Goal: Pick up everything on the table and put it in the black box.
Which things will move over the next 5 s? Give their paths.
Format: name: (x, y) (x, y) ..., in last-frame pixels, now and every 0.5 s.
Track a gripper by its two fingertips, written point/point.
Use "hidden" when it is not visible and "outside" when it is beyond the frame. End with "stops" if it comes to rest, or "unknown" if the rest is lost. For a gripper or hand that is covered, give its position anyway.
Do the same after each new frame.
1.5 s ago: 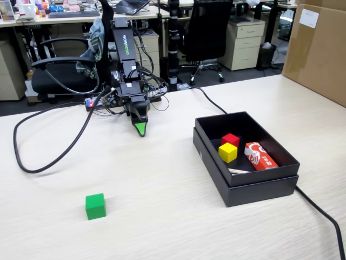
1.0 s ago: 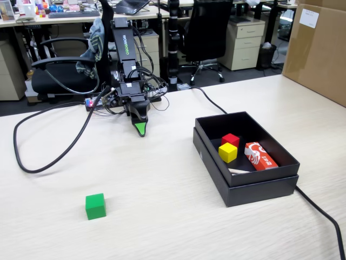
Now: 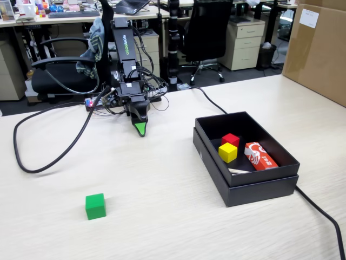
green cube: (96, 206) (96, 206) (96, 206) (96, 206) (96, 206) (95, 205) (94, 202) (115, 165) (177, 107) (216, 111) (218, 134)
black robot gripper: (143, 135)/(143, 120) (134, 131)/(132, 118) (126, 126)/(121, 117) (106, 129)/(98, 127) (99, 177)/(94, 183) (96, 197)/(92, 208) (96, 199)/(93, 211) (116, 164)/(117, 175) (176, 112)/(187, 112) (213, 112)/(229, 108) (201, 117)/(216, 110)

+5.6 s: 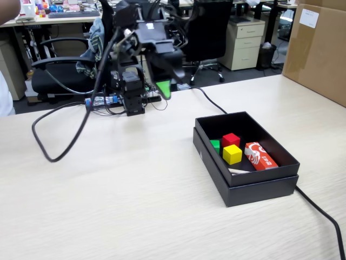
black robot gripper: (167, 99)/(181, 83) (135, 114)/(136, 97) (137, 131)/(137, 116) (139, 136)/(139, 120) stops

